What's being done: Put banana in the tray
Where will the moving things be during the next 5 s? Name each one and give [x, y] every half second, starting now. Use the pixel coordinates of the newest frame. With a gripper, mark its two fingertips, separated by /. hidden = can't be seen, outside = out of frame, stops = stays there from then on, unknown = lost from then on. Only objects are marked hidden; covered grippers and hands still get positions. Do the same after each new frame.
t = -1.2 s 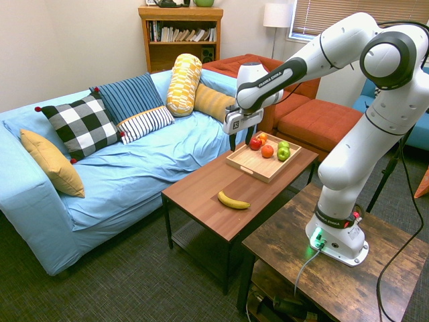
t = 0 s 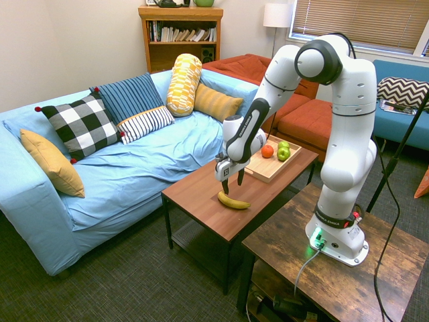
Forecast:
yellow banana: [233, 202] [233, 202] [233, 202] [233, 202] [235, 192] [239, 178] [244, 163] [249, 158] [254, 156] [259, 155] [259, 163]
robot gripper: [227, 194]/[239, 185] [226, 204]/[239, 195] [225, 209]/[238, 200] [225, 208]/[236, 200] [227, 197]/[236, 191] [232, 181]/[239, 176] [236, 166]/[241, 162] [241, 160]/[246, 156] [247, 158]/[252, 154] [252, 156]/[257, 152] [252, 164]/[257, 160]

